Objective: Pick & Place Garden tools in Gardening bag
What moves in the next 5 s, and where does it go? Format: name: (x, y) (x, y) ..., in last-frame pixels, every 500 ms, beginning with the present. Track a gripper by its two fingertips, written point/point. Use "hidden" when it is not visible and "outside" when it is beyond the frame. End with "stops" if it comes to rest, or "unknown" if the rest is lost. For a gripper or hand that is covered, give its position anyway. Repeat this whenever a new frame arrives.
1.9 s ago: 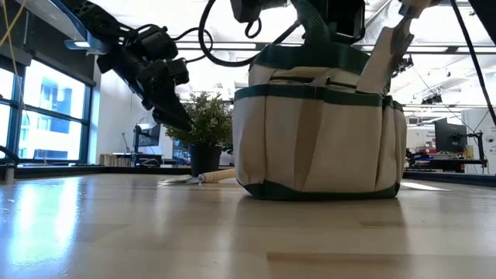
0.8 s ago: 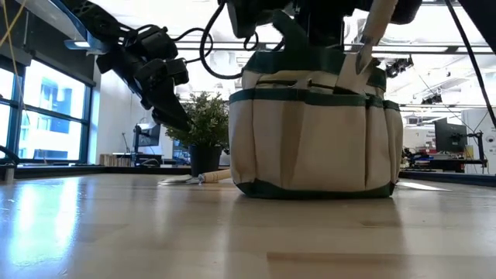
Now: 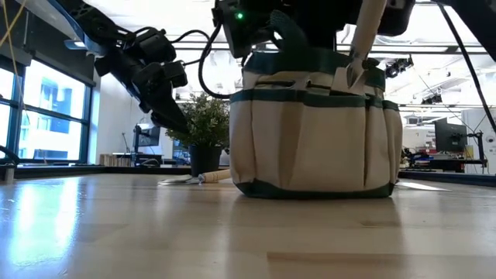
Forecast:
beige and green gardening bag: (315, 126) (313, 126) (309, 128) (296, 132) stops
wooden-handled garden fork: (359, 54) (345, 70) (333, 93) (298, 104) (289, 106) stops
robot's left gripper: (187, 133)/(185, 124) (187, 133)/(185, 124) (187, 133)/(185, 124) (187, 133)/(185, 124) (187, 133)/(185, 124) (187, 133)/(185, 124) (187, 133)/(185, 124) (190, 128)/(186, 116) (191, 129)/(188, 120) (191, 128)/(188, 116) (207, 113)/(206, 108)
robot's right gripper: (378, 20)/(387, 21) (354, 38)/(366, 39) (334, 78)/(345, 79) (293, 104)/(306, 108) (285, 117)/(307, 122) (278, 117)/(306, 123) (288, 90)/(315, 95) (305, 49)/(329, 58) outside/(334, 13) (282, 1)/(301, 12) outside

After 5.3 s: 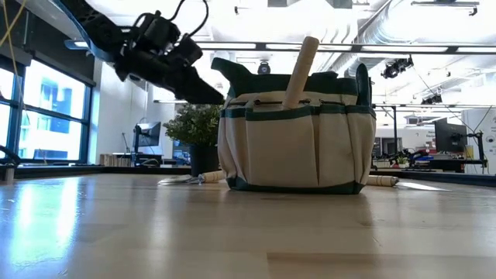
beige and green gardening bag: (297, 133) (296, 133) (301, 131) (306, 125) (306, 122) (306, 122) (305, 123) (298, 125) stops
wooden-handled garden fork: (290, 107) (290, 107) (319, 101) (359, 98) (373, 98) (373, 98) (371, 97) (351, 95) (339, 96) stops
robot's left gripper: (225, 102)/(223, 99) (245, 120)/(241, 119) (249, 120)/(241, 117) (247, 113)/(231, 104) (256, 80)/(236, 64) (277, 49)/(258, 33) (283, 71)/(276, 73) (237, 105)/(233, 113) (229, 104)/(224, 110) (203, 110)/(199, 119) (196, 119)/(190, 124)

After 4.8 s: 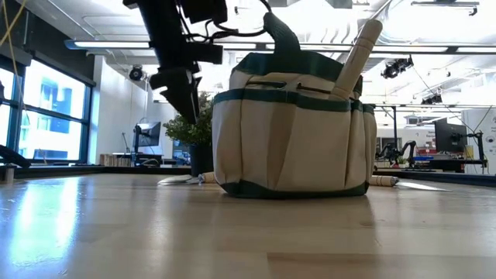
robot's left gripper: (197, 116)/(193, 123) (189, 125)/(185, 129) (185, 136)/(186, 136) (189, 136)/(193, 133) (205, 142)/(209, 138) (210, 151)/(216, 148) (210, 167)/(215, 167) (209, 169)/(214, 169) (210, 179)/(216, 179) (210, 184)/(215, 186) (212, 190)/(213, 191)

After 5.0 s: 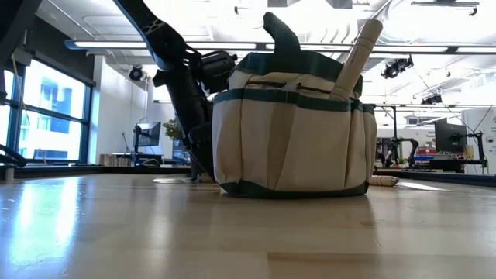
wooden-handled metal trowel: (199, 177) (197, 120) (194, 63) (192, 17) hidden hidden hidden hidden hidden hidden (227, 33)
robot's left gripper: (212, 190)/(213, 191) (213, 187)/(213, 188) (213, 122)/(214, 121) outside outside outside outside outside outside outside (244, 11)/(242, 3)

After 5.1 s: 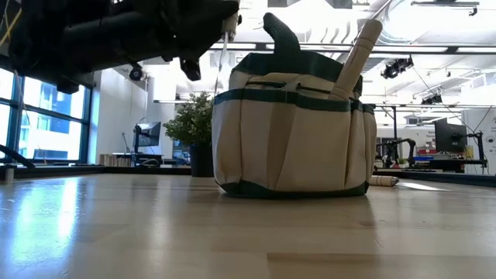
beige and green gardening bag: (295, 126) (295, 126) (295, 126) (295, 126) (284, 125) stops
wooden-handled garden fork: (339, 96) (339, 96) (339, 96) (339, 96) (329, 94) stops
wooden-handled metal trowel: (227, 33) (234, 22) (239, 48) (239, 70) (230, 80) (217, 89) (206, 93) stops
robot's left gripper: (239, 14)/(238, 7) (244, 8)/(243, 1) (251, 32)/(250, 26) (253, 57)/(252, 51) (242, 65)/(241, 60) (237, 74)/(236, 69) (236, 78)/(233, 67) (237, 53)/(233, 40) (233, 10)/outside outside (172, 74)/(172, 74)

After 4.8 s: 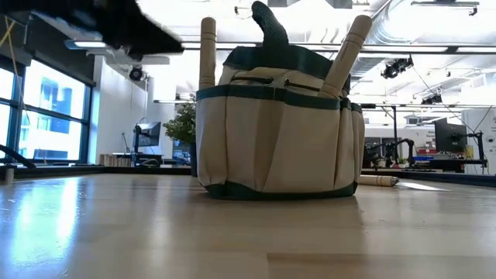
beige and green gardening bag: (280, 125) (280, 125) (280, 125) (280, 125) (280, 125) (280, 125) (283, 124) (293, 120) (302, 117) (308, 115) (308, 115)
wooden-handled garden fork: (328, 95) (328, 95) (328, 95) (328, 95) (328, 95) (328, 95) hidden hidden hidden (392, 85) hidden
wooden-handled metal trowel: (207, 91) (207, 91) (207, 91) (207, 91) (207, 91) (207, 91) (213, 89) (232, 82) (252, 76) (265, 71) (265, 71)
robot's left gripper: (184, 47)/(182, 42) (168, 95)/(168, 94) (182, 110)/(182, 110) (190, 121)/(190, 121) (202, 132)/(202, 132) (210, 126)/(210, 126) (212, 116)/(212, 116) (214, 114)/(214, 114) (229, 126)/(229, 126) (231, 77)/(231, 77) (218, 43)/(218, 43)
robot's right gripper: outside outside outside outside (86, 88)/(86, 88) (140, 115)/(140, 115) (211, 157)/(211, 157) (306, 195)/(306, 195) (366, 186)/(366, 186) (387, 197)/(387, 197) (397, 204)/(397, 204)

